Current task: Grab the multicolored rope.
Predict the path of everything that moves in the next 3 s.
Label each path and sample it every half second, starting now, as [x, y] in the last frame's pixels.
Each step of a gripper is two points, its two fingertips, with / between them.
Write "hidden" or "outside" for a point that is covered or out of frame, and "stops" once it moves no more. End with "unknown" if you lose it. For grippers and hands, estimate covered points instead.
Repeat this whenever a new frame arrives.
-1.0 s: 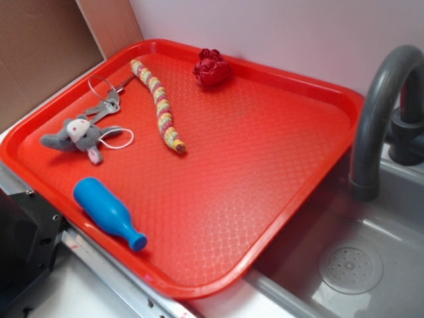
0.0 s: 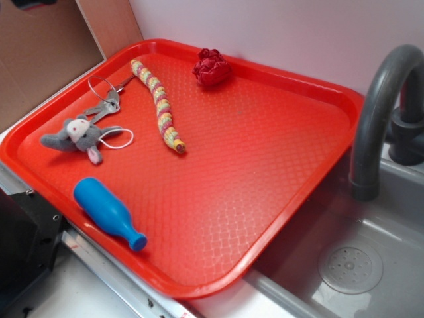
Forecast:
multicolored rope: [161, 106] [161, 106] [161, 106] [162, 106] [164, 107] [152, 116] [111, 72]
robot's right gripper: outside [64, 33]/[115, 8] [129, 72]/[175, 53] [148, 112]/[192, 98] [161, 110]/[191, 100] [155, 110]/[174, 105] [115, 40]/[133, 36]

